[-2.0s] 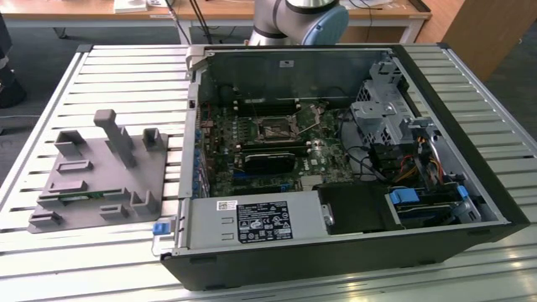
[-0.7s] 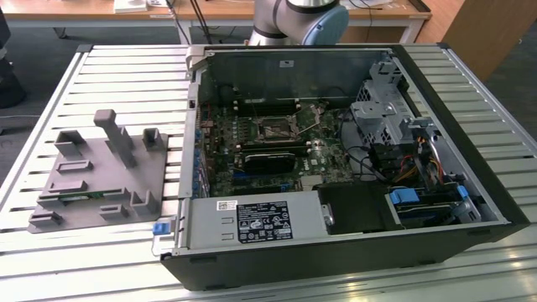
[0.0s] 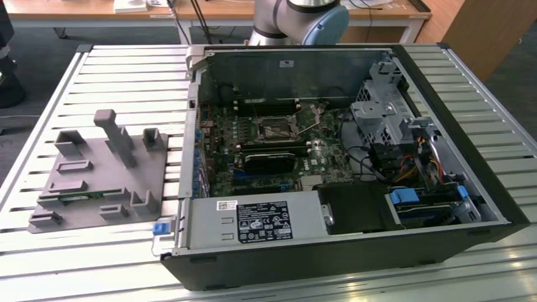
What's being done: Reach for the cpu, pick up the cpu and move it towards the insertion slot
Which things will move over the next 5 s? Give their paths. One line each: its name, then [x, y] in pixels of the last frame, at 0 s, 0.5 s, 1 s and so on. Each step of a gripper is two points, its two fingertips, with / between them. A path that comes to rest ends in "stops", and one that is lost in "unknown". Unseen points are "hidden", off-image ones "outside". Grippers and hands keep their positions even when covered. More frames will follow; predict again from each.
square silver CPU: hidden hidden hidden hidden [0, 66] [0, 66] [2, 65] [4, 65] [8, 65] [11, 65] [15, 65]
gripper: [11, 69]/outside [6, 62]/outside [6, 60]/outside [10, 60]/outside [15, 60]/outside [20, 60]/outside [25, 60]/outside [30, 60]/outside [35, 60]/outside [40, 59]/[1, 61] [43, 59]/[5, 60]

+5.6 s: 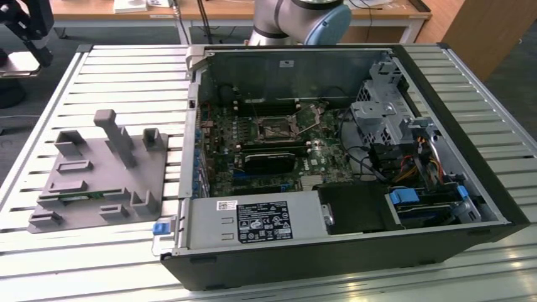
square silver CPU: [19, 65] [23, 64] [27, 64] [31, 64] [36, 64] [41, 64] [45, 64] [49, 64] [52, 64] [56, 64] [59, 64]
gripper: [48, 59]/[9, 60] [52, 59]/[13, 60] [56, 59]/[17, 60] [60, 59]/[21, 60] [64, 59]/[26, 60] [69, 58]/[31, 60] [73, 58]/[35, 59] [77, 58]/[39, 59] [80, 58]/[43, 59] [83, 58]/[45, 59] [85, 58]/[48, 59]

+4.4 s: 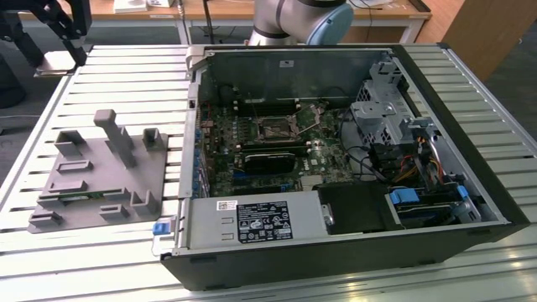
square silver CPU: [55, 64] [58, 64] [61, 64] [66, 63] [70, 63] [75, 63] [79, 63] [85, 63] [90, 62] [96, 62] [104, 62]
gripper: [82, 58]/[45, 59] [84, 58]/[47, 59] [86, 58]/[49, 59] [90, 58]/[53, 59] [95, 58]/[58, 59] [99, 58]/[63, 59] [104, 58]/[68, 59] [109, 58]/[73, 59] [114, 57]/[78, 59] [121, 57]/[85, 58] [128, 57]/[93, 58]

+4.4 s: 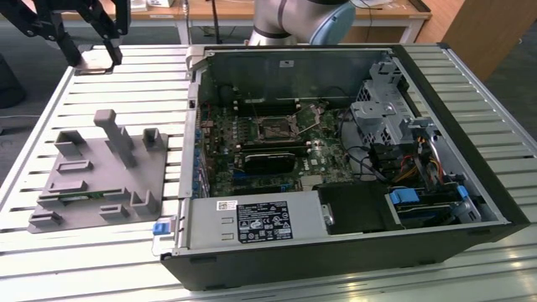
square silver CPU: [95, 62] [103, 62] [111, 62] [119, 61] [131, 61] [142, 61] [147, 61] [152, 60] [156, 60] [161, 60] [165, 60]
gripper: [119, 57]/[83, 58] [127, 57]/[91, 58] [135, 57]/[100, 58] [143, 57]/[107, 58] [158, 57]/[123, 58] [164, 56]/[129, 57] [169, 56]/[134, 57] [173, 56]/[139, 57] [178, 56]/[144, 57] [183, 56]/[149, 57] [187, 56]/[153, 57]

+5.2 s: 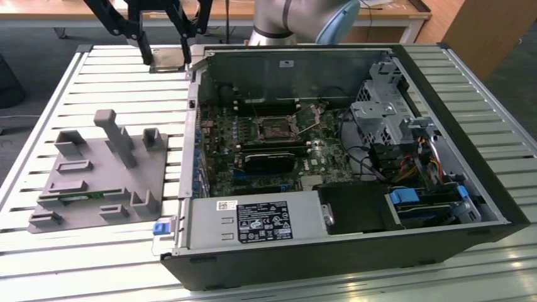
square silver CPU: [167, 60] [171, 60] [175, 60] [180, 60] [186, 60] [194, 59] [203, 57] [213, 55] [222, 52] [232, 50] [243, 48]
gripper: [189, 56]/[155, 57] [192, 56]/[158, 57] [196, 56]/[162, 57] [200, 56]/[166, 57] [206, 56]/[173, 57] [215, 55]/[182, 56] [224, 54]/[191, 55] [230, 51]/[198, 52] [237, 49]/[205, 49] [248, 47]/[217, 47] [259, 44]/[229, 45]

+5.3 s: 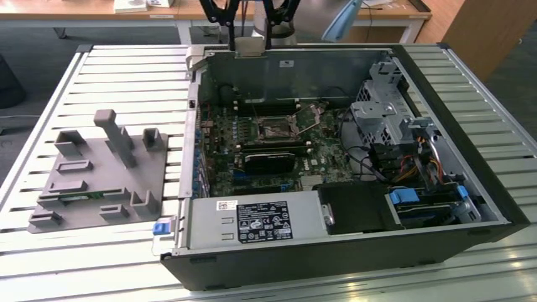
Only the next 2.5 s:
square silver CPU: [250, 47] [259, 47] [269, 46] [278, 44] [280, 41] [280, 40]
gripper: [265, 43]/[235, 44] [276, 43]/[247, 43] [287, 42]/[258, 43] [293, 40]/[264, 41] [295, 36]/[267, 37] [295, 36]/[267, 37]

